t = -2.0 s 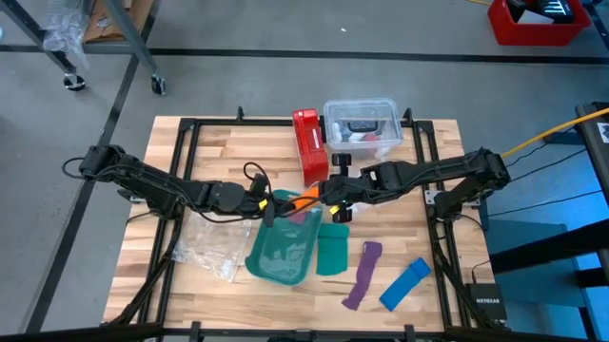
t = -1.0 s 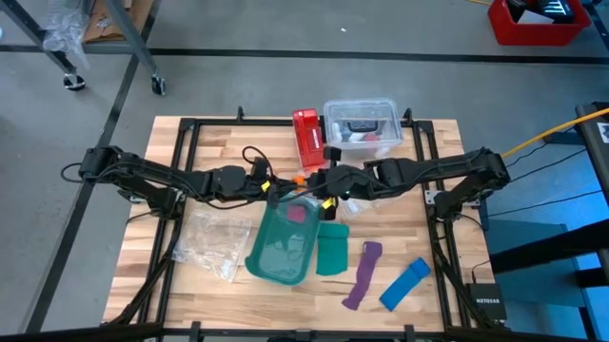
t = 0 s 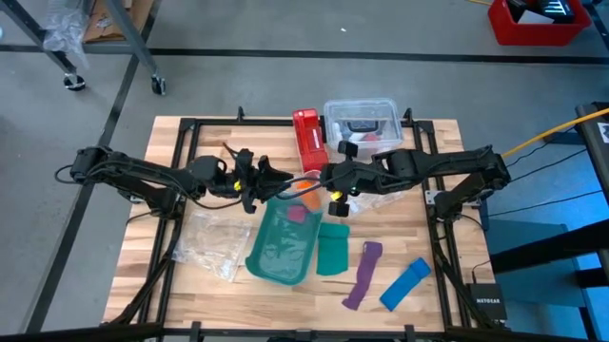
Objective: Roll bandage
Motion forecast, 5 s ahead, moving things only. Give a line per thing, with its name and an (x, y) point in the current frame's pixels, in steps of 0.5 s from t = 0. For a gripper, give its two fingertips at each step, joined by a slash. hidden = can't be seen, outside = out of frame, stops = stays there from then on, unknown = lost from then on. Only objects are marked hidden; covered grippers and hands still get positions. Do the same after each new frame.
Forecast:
orange bandage roll: (308, 195) (314, 196) (308, 196) (300, 194) (296, 198) (286, 196) (280, 202) (280, 208) stops
clear zip bag: (304, 192) (308, 193) (307, 194) (303, 195) (299, 196) (294, 193) (291, 199) (291, 205) stops
robot's left gripper: (293, 177)/(291, 184) (293, 189)/(293, 199) (293, 188)/(293, 198) (293, 183)/(294, 190) (294, 187)/(294, 187) (284, 186)/(284, 186) (273, 195)/(273, 195) stops
robot's right gripper: (321, 178)/(321, 177) (322, 179)/(322, 178) (318, 178)/(318, 178) (315, 180)/(315, 179) (320, 184)/(320, 183) (324, 197)/(325, 187) (327, 198)/(329, 187) (321, 206)/(322, 195) (325, 215)/(325, 205) (322, 209)/(323, 199) (320, 204)/(320, 202)

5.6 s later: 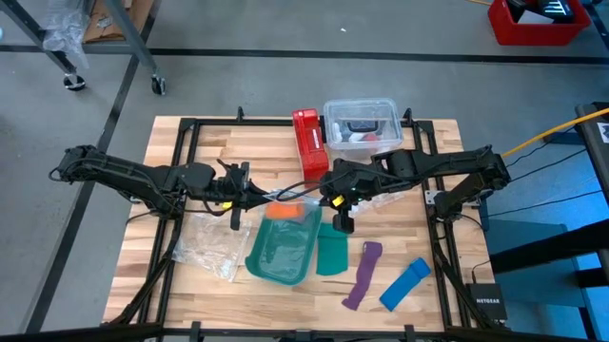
orange bandage roll: (284, 210) (297, 195) (311, 183) (323, 188) (335, 193) (342, 196) (342, 196) (341, 196) (337, 196) (333, 196) (330, 197)
clear zip bag: (291, 207) (303, 195) (315, 186) (327, 189) (339, 193) (346, 195) (346, 195) (345, 195) (341, 194) (338, 194) (336, 194)
robot's left gripper: (275, 198)/(275, 198) (276, 190)/(275, 198) (300, 168)/(301, 182) (343, 174)/(344, 188) (354, 172)/(356, 184) (353, 171)/(354, 178) (354, 176)/(354, 177) (353, 179)/(353, 180) (345, 180)/(345, 180) stops
robot's right gripper: (321, 204)/(321, 203) (333, 189)/(333, 189) (337, 177)/(337, 177) (360, 178)/(360, 178) (361, 179)/(361, 179) (361, 181)/(361, 180) (359, 181)/(359, 181) (360, 180)/(360, 180) (359, 179)/(359, 179) (361, 180)/(361, 179) (353, 185)/(354, 175)

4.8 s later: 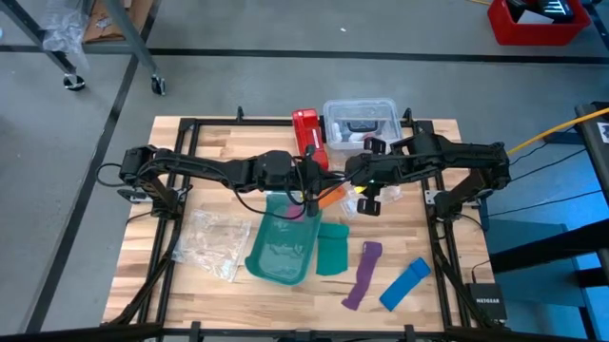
orange bandage roll: (330, 197) (331, 197) (331, 197) (331, 197) (330, 199) (328, 201) (327, 201) (328, 201) (329, 200) (332, 208) (334, 209)
robot's left gripper: (343, 179)/(343, 179) (343, 179)/(343, 179) (344, 181)/(344, 181) (343, 179)/(343, 179) (340, 184)/(340, 184) (339, 186)/(339, 187) (339, 186)/(339, 187) (339, 186)/(339, 186) (339, 186)/(340, 186) (336, 189)/(336, 190) (338, 194)/(338, 194)
robot's right gripper: (354, 183)/(355, 177) (353, 185)/(354, 176) (354, 182)/(354, 181) (354, 182)/(354, 182) (355, 183)/(355, 183) (361, 186)/(361, 185) (382, 155)/(382, 154) (387, 170)/(387, 169) (348, 190)/(348, 187) (348, 204)/(347, 192) (344, 200)/(344, 191)

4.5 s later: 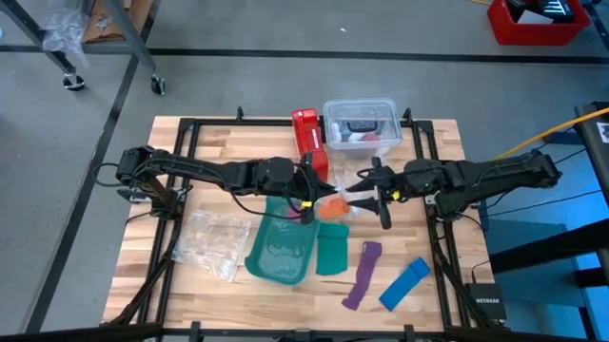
robot's left gripper: (336, 189)/(336, 190) (338, 194)/(338, 194) (336, 196)/(336, 197) (336, 196)/(336, 197) (336, 200)/(336, 201) (336, 200)/(336, 200) (338, 201)/(338, 207) (336, 189)/(337, 199) stops

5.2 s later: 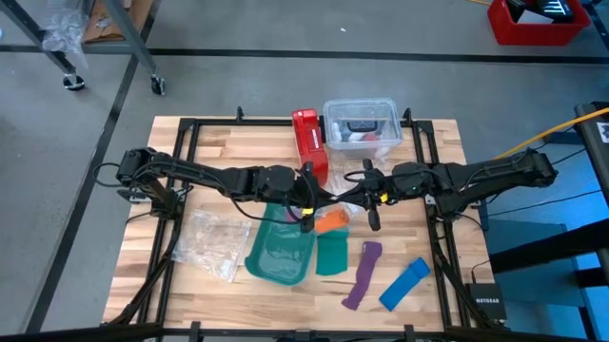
robot's right gripper: (339, 199)/(339, 199) (345, 197)/(345, 197) (348, 197)/(348, 197) (347, 199)/(347, 199) (347, 200)/(347, 200) (347, 200)/(347, 200) (345, 200)/(345, 200) (344, 199)/(344, 199) (344, 200)/(344, 200) (347, 197)/(347, 197) (355, 192)/(355, 192)

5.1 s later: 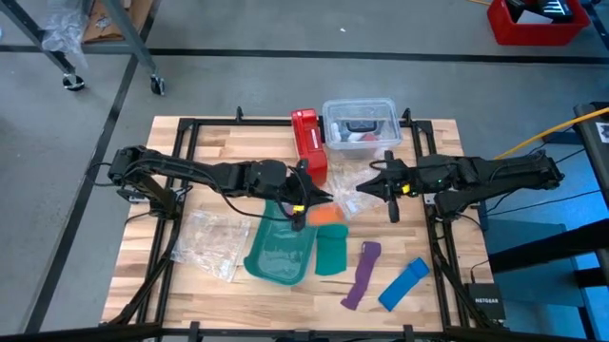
robot's left gripper: (332, 201)/(332, 201) (335, 198)/(335, 199) (335, 199)/(335, 199) (335, 198)/(335, 199) (335, 199)/(335, 199) (335, 199)/(335, 200) (332, 198)/(332, 199) (321, 201)/(321, 202) (303, 200)/(303, 201) (298, 204)/(298, 205) (310, 198)/(309, 211)
robot's right gripper: (357, 191)/(357, 191) (349, 202)/(348, 196) (342, 210)/(341, 196) (340, 204)/(339, 193) (338, 201)/(337, 195) (336, 199)/(336, 198) (337, 197)/(337, 197) (339, 196)/(339, 196) stops

